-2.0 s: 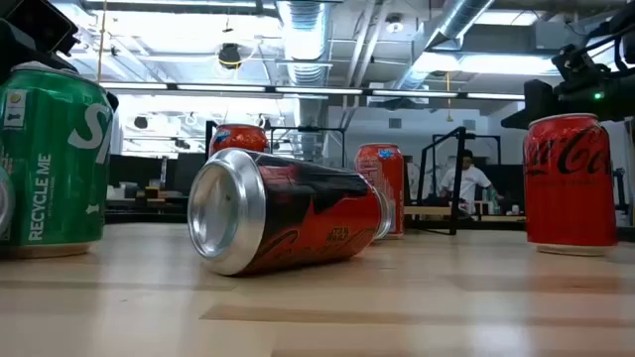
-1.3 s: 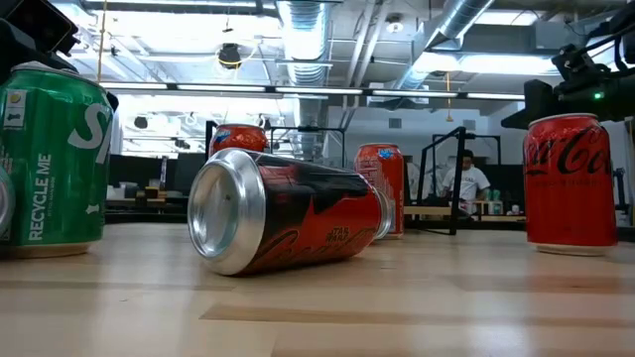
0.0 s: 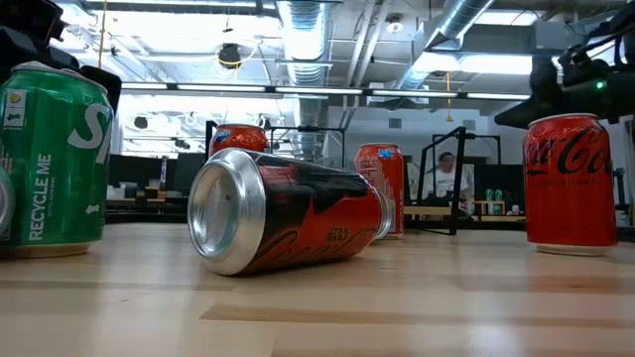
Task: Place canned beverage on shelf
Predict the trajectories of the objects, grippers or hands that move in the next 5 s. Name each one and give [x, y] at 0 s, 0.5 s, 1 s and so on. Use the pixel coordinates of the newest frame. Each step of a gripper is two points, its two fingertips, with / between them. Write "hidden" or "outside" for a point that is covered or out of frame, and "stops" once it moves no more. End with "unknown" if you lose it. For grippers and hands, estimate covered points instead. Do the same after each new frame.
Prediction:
robot's left gripper: [77, 79]/[77, 79] [99, 82]/[99, 82] [137, 22]/[137, 22] outside outside outside outside [209, 7]/outside [245, 46]/[238, 36] [261, 107]/[251, 109] [258, 125]/[247, 124]
robot's right gripper: [494, 118]/[494, 118] [490, 113]/[490, 113] [489, 103]/[489, 103] [488, 102]/[488, 102] [491, 83]/[491, 83] [490, 82]/[491, 87] [488, 84]/[491, 95] [487, 85]/[491, 100] [486, 91]/[491, 105] [486, 93]/[491, 107] [485, 99]/[491, 113]

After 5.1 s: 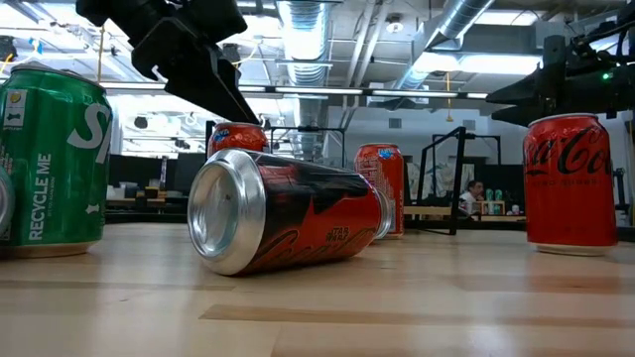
orange Fanta can: [237, 181] [238, 182] [238, 182] [238, 182] [238, 182] [247, 180] [243, 160] [246, 161] [249, 163] [253, 165] [264, 166]
robot's left gripper: [257, 125]/[246, 123] [261, 115]/[251, 114] [260, 106]/[247, 103] [257, 111]/[240, 106] [258, 152]/[239, 159] [255, 166]/[240, 173] [259, 128]/[263, 128] [263, 98]/[279, 101] [252, 125]/[268, 126] [262, 142]/[270, 147] [265, 138]/[272, 145]

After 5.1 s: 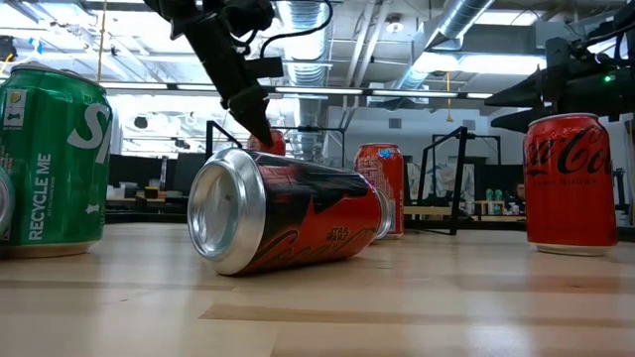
robot's left gripper: [265, 137]/[271, 144] [253, 82]/[261, 80] [227, 32]/[232, 9] [209, 44]/[213, 20] [207, 47]/[213, 25] [207, 47]/[213, 25] [206, 48]/[212, 27] [205, 49]/[211, 27] [199, 55]/[204, 35] stops
robot's right gripper: [484, 103]/[490, 121] [491, 33]/[494, 52] [420, 12]/[429, 23] [419, 66]/[434, 62] [474, 112]/[482, 108] [457, 138]/[463, 135] [440, 137]/[446, 135] [403, 70]/[408, 71] [313, 32]/[323, 44] [261, 93]/[282, 101] [249, 106]/[270, 116]

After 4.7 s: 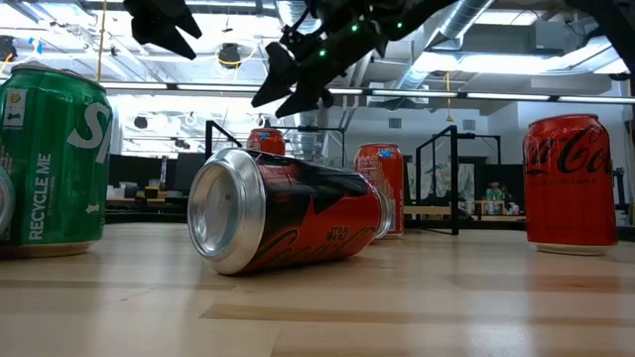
orange Fanta can: [265, 167] [265, 167] [266, 167] [270, 167] [272, 166] [275, 160] [261, 141] [263, 36] hidden hidden hidden
robot's left gripper: [196, 57]/[201, 38] [196, 57]/[201, 38] [197, 57]/[202, 37] [196, 58]/[202, 37] [196, 58]/[203, 37] [196, 59]/[203, 39] [196, 78]/[199, 57] [217, 42]/[206, 5] outside outside outside
robot's right gripper: [252, 103]/[273, 113] [246, 113]/[268, 123] [249, 129]/[271, 138] [258, 137]/[281, 145] [264, 131]/[290, 142] [266, 126]/[292, 137] [251, 99]/[274, 110] outside/[267, 4] outside outside outside

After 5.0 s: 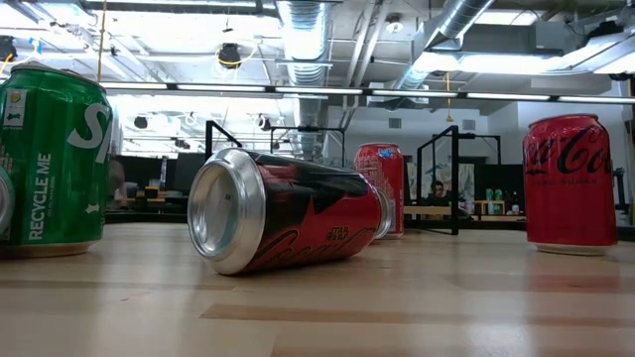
red and black Star Wars Coca-Cola can: [285, 211] [285, 211] [285, 211] [152, 208] [170, 209] [198, 210] [222, 210] [239, 211] [250, 211] [242, 211] [236, 211]
green Sprite can: [51, 161] [51, 161] [51, 161] [14, 160] [2, 160] stops
robot's left gripper: outside outside outside [275, 59]/[249, 11] [257, 25]/outside [249, 18]/outside [240, 6]/outside stops
robot's right gripper: outside outside outside outside [469, 6]/[471, 32] [579, 37]/[570, 52] outside outside outside outside outside

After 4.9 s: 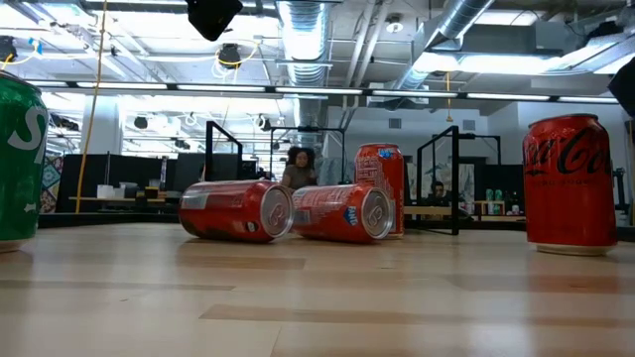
orange Fanta can: hidden [633, 204] [632, 84] [582, 52] [521, 99] [464, 153] [424, 168] [410, 157] [410, 169] [408, 178] [396, 176]
robot's left gripper: [240, 5]/outside [241, 8]/outside [242, 11]/outside [242, 12]/outside [242, 12]/outside [232, 24]/outside [234, 26]/outside stops
robot's right gripper: outside outside outside outside/[599, 50] [564, 28]/[536, 71] [490, 134]/[453, 147] [438, 140]/[391, 130] [443, 142]/[392, 135] [445, 162]/[397, 155] [442, 167]/[392, 153] [431, 160]/[369, 134]

